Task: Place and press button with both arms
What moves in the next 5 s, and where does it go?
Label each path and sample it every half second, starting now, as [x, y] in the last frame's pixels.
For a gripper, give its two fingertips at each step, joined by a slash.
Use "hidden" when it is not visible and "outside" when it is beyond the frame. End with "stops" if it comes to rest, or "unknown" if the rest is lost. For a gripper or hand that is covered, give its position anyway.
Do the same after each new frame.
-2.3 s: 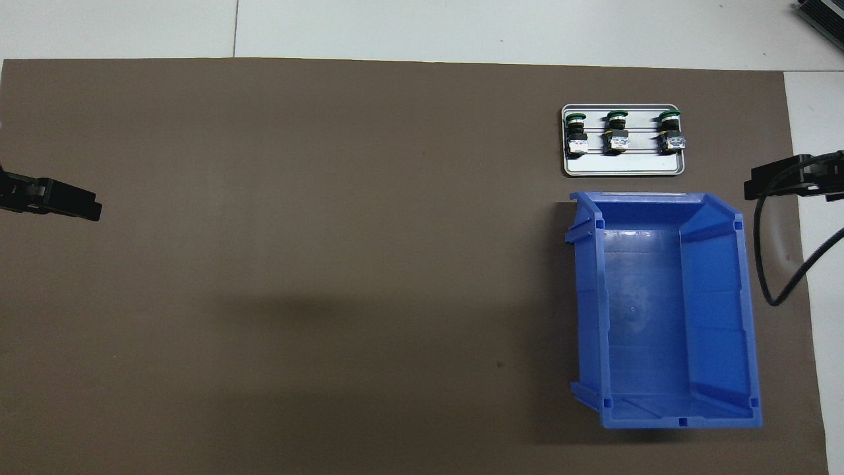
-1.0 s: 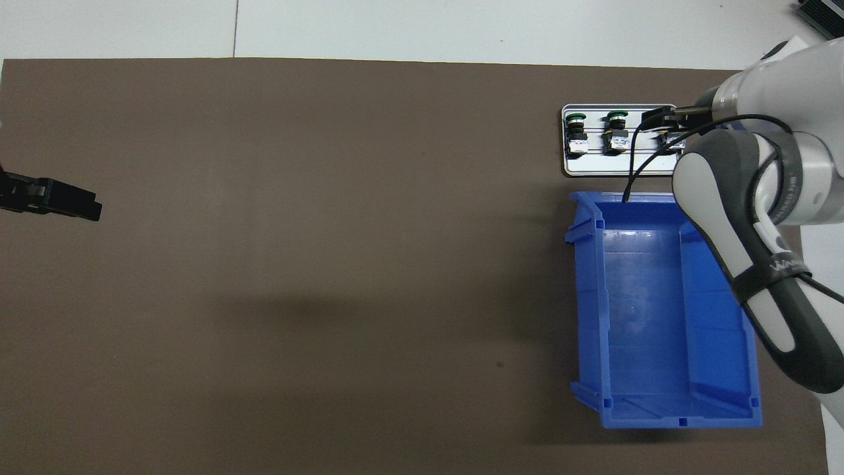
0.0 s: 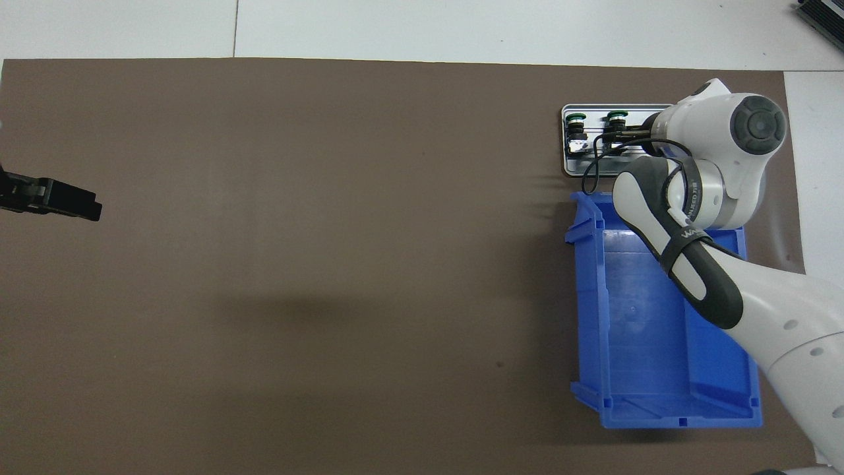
robot's right gripper: [646, 137]/[609, 136] [633, 141]/[599, 140] [626, 140]/[605, 140] [635, 133]/[615, 132] [630, 141]/[608, 135] [551, 165]/[534, 149] [460, 206]/[450, 185] [410, 231]/[406, 210] [403, 232]/[401, 212] [406, 239]/[404, 208] [427, 227]/[425, 188]

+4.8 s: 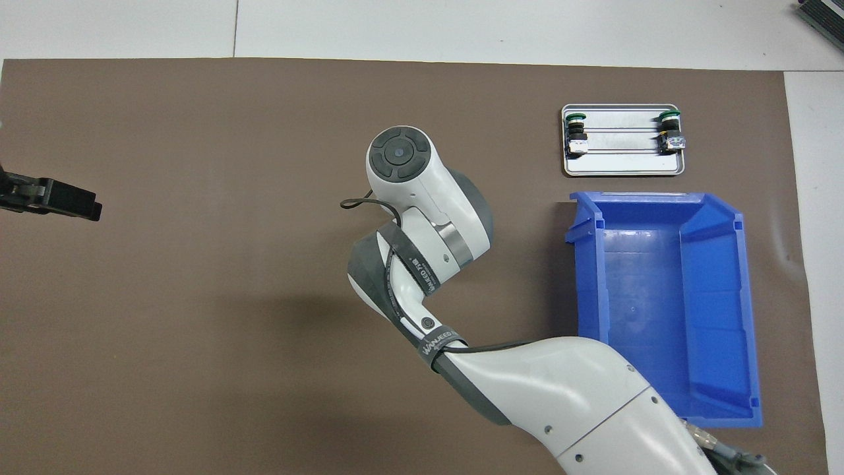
robot's left gripper: [91, 210]/[19, 203] [91, 211]/[19, 203] [93, 210]/[20, 202] [133, 203]/[67, 178] [218, 226]/[179, 175] [293, 233]/[274, 178] [360, 231]/[348, 183] [413, 237]/[402, 197] [425, 231]/[414, 193] [434, 241]/[424, 206] [435, 240]/[424, 207]
robot's right gripper: [416, 239]/[415, 202] [480, 205]/[471, 161] [618, 197]/[582, 152] [738, 202]/[684, 176] [784, 232]/[725, 220] [775, 245]/[716, 238] [781, 224]/[721, 222] [766, 223]/[709, 220] [765, 236]/[708, 233] [769, 250]/[703, 247] [775, 251]/[709, 247]

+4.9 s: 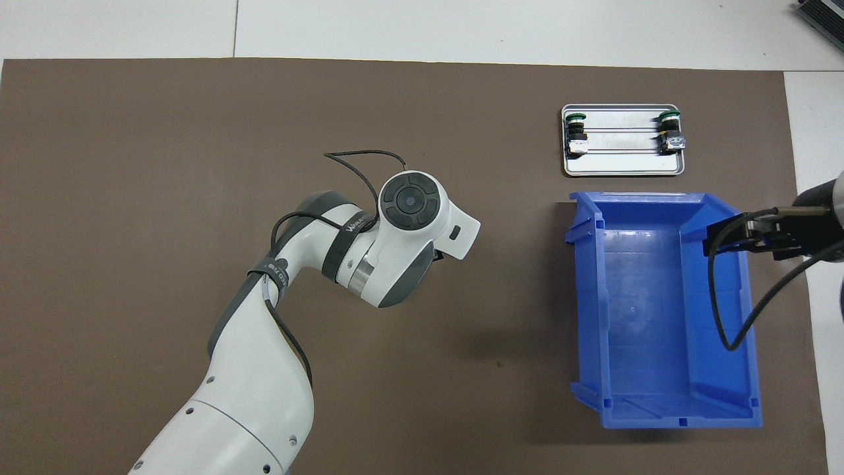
green-capped push button: hidden hidden hidden hidden [295, 194] [295, 195] [310, 203] [341, 212] [347, 231] [351, 246] [349, 251]
robot's left gripper: [434, 240]/[424, 207] [427, 227]/[422, 209] [415, 208]/[408, 189] [355, 191]/[345, 173] [313, 198]/[302, 182] [302, 200]/[292, 184] [319, 206]/[307, 191] [353, 214]/[341, 199] [362, 231]/[349, 216] [362, 249]/[350, 234] [362, 258]/[344, 235]
robot's right gripper: [774, 251]/[708, 248] [784, 248]/[717, 244] [822, 216]/[751, 210] [828, 208]/[756, 202] [826, 206]/[753, 200] [824, 206]/[752, 200] [822, 206]/[750, 200] [814, 206]/[741, 201] [813, 211]/[740, 206] [802, 216]/[731, 212] [796, 209]/[725, 205]

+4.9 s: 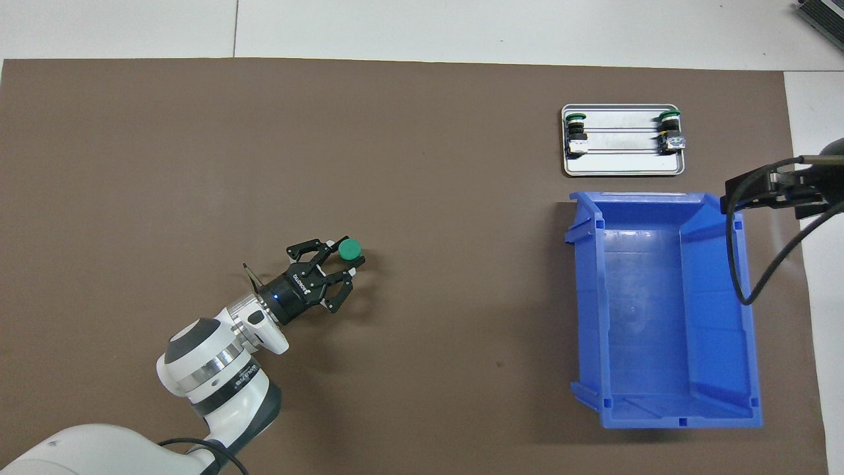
robot's left gripper: [362, 255]/[347, 236] [361, 263]/[342, 238] [349, 263]/[330, 238] [347, 256]/[326, 232] [345, 252]/[323, 227] [339, 245]/[316, 221] [292, 224]/[271, 201] [280, 222]/[258, 202] [285, 209]/[258, 194] [294, 202]/[293, 202] [334, 232]/[334, 232]

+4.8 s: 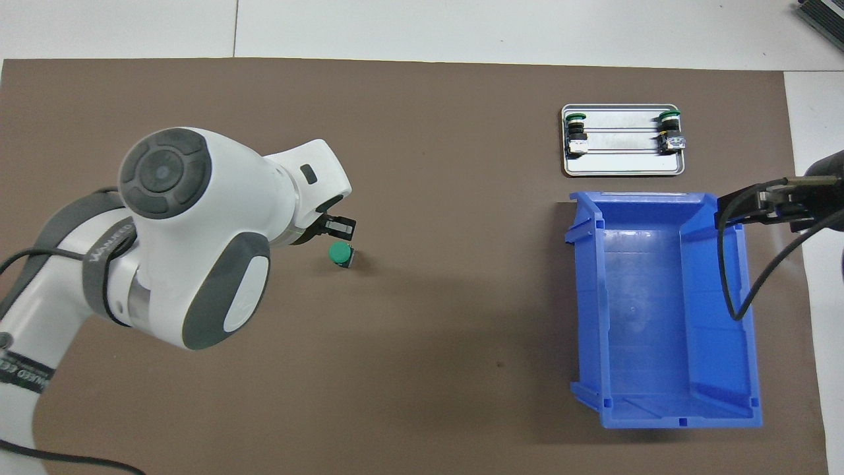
robot's left gripper: [331, 224]/[330, 223] [336, 245]/[336, 244] [343, 250]/[342, 250] [343, 250]/[343, 250] [319, 242]/[299, 237] [214, 226]/[154, 219] [122, 206]/[50, 195] [113, 210]/[39, 198] [118, 230]/[47, 218] [103, 229]/[33, 216] [104, 230]/[34, 217]
robot's right gripper: [791, 223]/[720, 221] [790, 224]/[719, 222] [790, 227]/[719, 224] [790, 227]/[720, 225] [791, 227]/[720, 225] [791, 227]/[720, 225] [766, 209]/[695, 209] [686, 212]/[616, 212] [521, 203]/[455, 200] [393, 228]/[338, 229] [364, 241]/[316, 242]

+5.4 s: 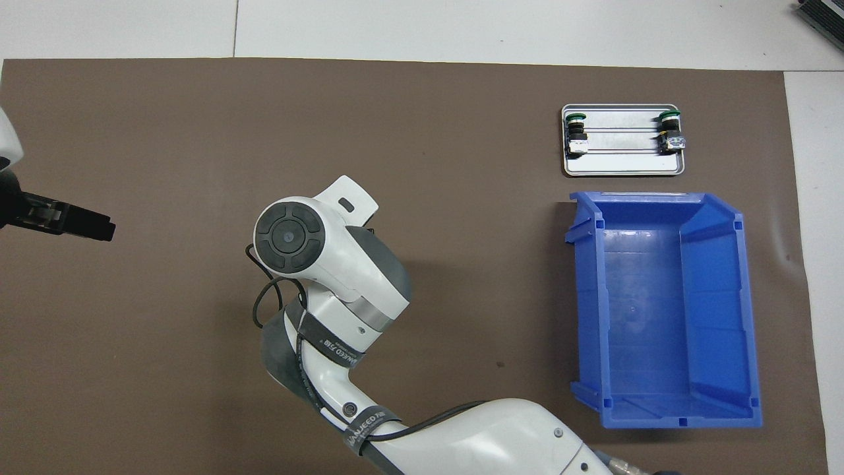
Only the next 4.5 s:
robot's right gripper: [357, 238]/[313, 239] [364, 245]/[326, 244] [363, 250]/[329, 245] [358, 253]/[330, 246] [352, 257]/[328, 251] [349, 256]/[331, 252] [362, 252]/[345, 247] [428, 198]/[410, 188] [558, 160]/[541, 147] [651, 157]/[638, 140]

